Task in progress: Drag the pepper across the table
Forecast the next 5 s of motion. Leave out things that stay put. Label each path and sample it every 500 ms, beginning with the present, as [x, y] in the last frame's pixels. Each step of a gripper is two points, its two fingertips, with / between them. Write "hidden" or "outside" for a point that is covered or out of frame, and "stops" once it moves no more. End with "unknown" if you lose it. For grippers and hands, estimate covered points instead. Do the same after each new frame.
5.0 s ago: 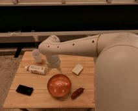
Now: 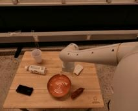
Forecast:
robot's right gripper: [60, 73]/[73, 74] [60, 74]/[73, 75] [61, 74]/[73, 76] [61, 74]/[73, 76] [62, 74]/[74, 77] [62, 74]/[74, 77] [63, 74]/[75, 78] [64, 74]/[75, 79] [64, 75]/[76, 80] [64, 74]/[75, 81] [64, 74]/[75, 81]

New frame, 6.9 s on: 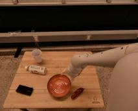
robot's right gripper: [61, 73]/[71, 80] [62, 75]/[73, 81] [70, 77]/[81, 84] [74, 81]/[85, 88] [77, 84]/[87, 92] [78, 85]/[87, 94] [78, 85]/[87, 93] [79, 84]/[87, 92] [77, 82]/[88, 92] [77, 83]/[86, 91] [76, 82]/[87, 91]

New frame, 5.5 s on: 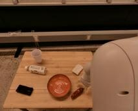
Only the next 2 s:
robot's right gripper: [77, 82]/[86, 91] [76, 83]/[86, 91] [78, 84]/[83, 89] [80, 84]/[82, 86] [80, 83]/[82, 84]

